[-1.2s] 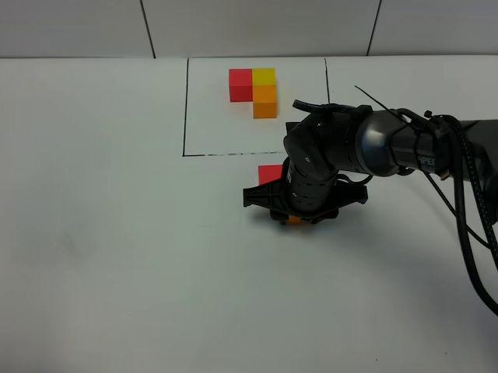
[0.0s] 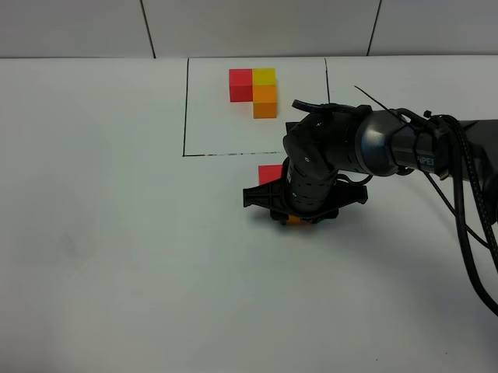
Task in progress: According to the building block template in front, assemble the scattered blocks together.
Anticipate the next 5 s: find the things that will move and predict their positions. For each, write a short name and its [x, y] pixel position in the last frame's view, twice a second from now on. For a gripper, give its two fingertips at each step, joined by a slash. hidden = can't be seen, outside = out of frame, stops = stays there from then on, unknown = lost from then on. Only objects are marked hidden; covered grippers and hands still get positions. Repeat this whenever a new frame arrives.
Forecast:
black robot gripper: [283, 221]/[315, 220] [283, 221]/[315, 220] [283, 222]/[315, 220] [283, 222]/[315, 220] [275, 220]/[325, 216] [274, 221]/[344, 212] [293, 218]/[374, 201] [336, 208]/[429, 187] [421, 200]/[489, 184] [482, 200]/[496, 184] outside

